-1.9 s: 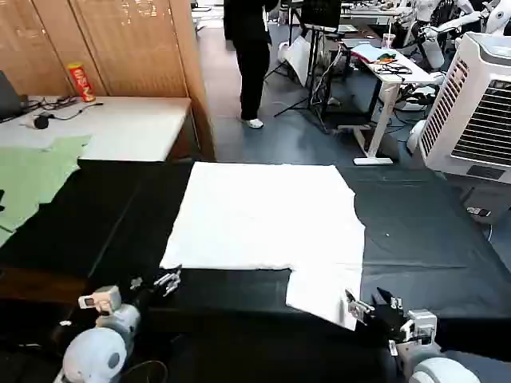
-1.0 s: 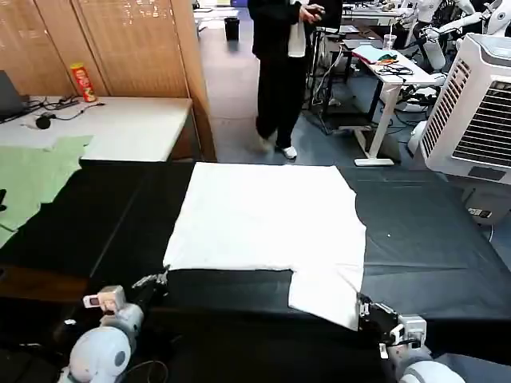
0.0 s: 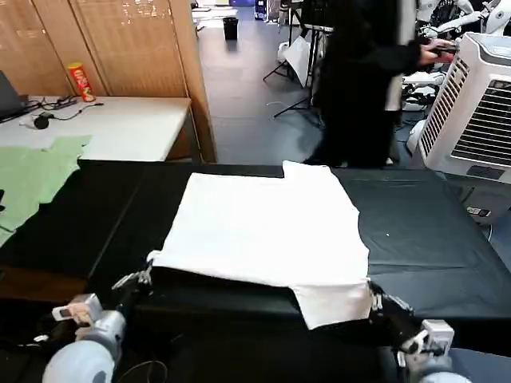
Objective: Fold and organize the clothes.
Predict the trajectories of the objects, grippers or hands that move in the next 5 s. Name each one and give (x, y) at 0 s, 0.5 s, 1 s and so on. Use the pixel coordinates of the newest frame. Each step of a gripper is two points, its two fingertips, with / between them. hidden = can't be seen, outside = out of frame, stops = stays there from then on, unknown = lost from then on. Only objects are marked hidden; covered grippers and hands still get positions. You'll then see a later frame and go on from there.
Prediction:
white printed T-shirt: (273, 238) (272, 217) (270, 215) (269, 215) (268, 219) (267, 223) (266, 231) (264, 241) (263, 251) stops
robot's left gripper: (155, 257)/(155, 257) (167, 232)/(167, 232) (158, 222)/(183, 219) (160, 235)/(184, 232) (169, 243)/(169, 243) (164, 252)/(164, 252) (152, 276)/(152, 276) (127, 282)/(157, 282) (127, 260)/(156, 260) (161, 190)/(185, 189) (177, 189)/(198, 187)
robot's right gripper: (367, 247)/(367, 247) (358, 222)/(359, 222) (345, 224)/(370, 222) (346, 250)/(372, 246) (357, 255)/(359, 255) (366, 267)/(368, 267) (368, 295)/(370, 295) (356, 298)/(386, 292) (361, 228)/(389, 226) (337, 184)/(360, 182) (321, 184)/(342, 182)

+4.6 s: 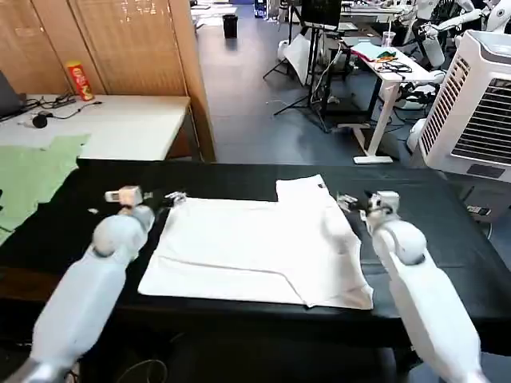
white printed T-shirt: (262, 251) (262, 251) (262, 251) (262, 251) (258, 250) (256, 255) (256, 263) stops
robot's left gripper: (168, 188)/(190, 187) (175, 191)/(196, 190) (182, 199)/(186, 199) (182, 197)/(185, 197) (172, 192)/(174, 191) (157, 210)/(160, 211) (161, 240)/(164, 241) (143, 260)/(170, 262) (136, 256)/(164, 257) (151, 239)/(175, 236) (163, 237)/(163, 237)
robot's right gripper: (332, 182)/(354, 180) (321, 185)/(342, 184) (322, 190)/(328, 189) (326, 182)/(326, 182) (335, 191)/(336, 191) (343, 222)/(344, 222) (344, 248)/(345, 248) (333, 262)/(358, 255) (345, 232)/(372, 228) (340, 223)/(365, 222) (346, 230)/(348, 230)

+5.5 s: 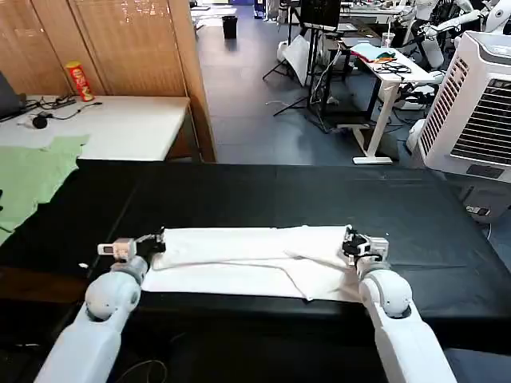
white printed T-shirt: (256, 263) (257, 262) (258, 261) (260, 261) (241, 259) (209, 255) (226, 255) (238, 257) stops
robot's left gripper: (167, 228)/(167, 228) (148, 216)/(173, 217) (147, 229)/(171, 226) (165, 251)/(170, 251) (164, 251)/(164, 251) (111, 231)/(111, 231) (189, 241)/(189, 241) (259, 241)/(259, 241) (263, 246)/(288, 243) (230, 222)/(255, 222) (187, 232)/(212, 231)
robot's right gripper: (349, 224)/(350, 224) (341, 225)/(366, 225) (341, 229)/(368, 227) (339, 226)/(367, 223) (340, 224)/(368, 222) (336, 227)/(364, 225) (340, 233)/(368, 232) (336, 237)/(364, 236) (332, 236)/(360, 234) (297, 238)/(322, 231) (293, 243)/(317, 233)

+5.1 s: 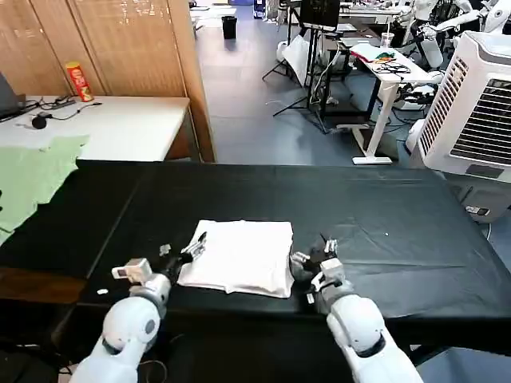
white printed T-shirt: (238, 257) (227, 253) (215, 250) (190, 242) (132, 220) (170, 230) (205, 240) (205, 240) (221, 238) (238, 235) (241, 235)
robot's left gripper: (185, 234)/(209, 231) (191, 240)/(197, 238) (196, 244)/(196, 244) (159, 223)/(159, 223) (109, 185)/(109, 185) (196, 214)/(223, 217) (235, 213)/(262, 219) (214, 213)/(242, 218) (200, 217)/(228, 222) (187, 224)/(215, 229) (172, 244)/(200, 246)
robot's right gripper: (293, 238)/(318, 229) (298, 229)/(325, 222) (300, 227)/(328, 221) (307, 228)/(334, 221) (303, 231)/(330, 224) (298, 238)/(325, 232) (278, 247)/(303, 242) (249, 244)/(268, 241) (259, 236)/(261, 236) (279, 225)/(302, 221) (305, 238)/(334, 231)

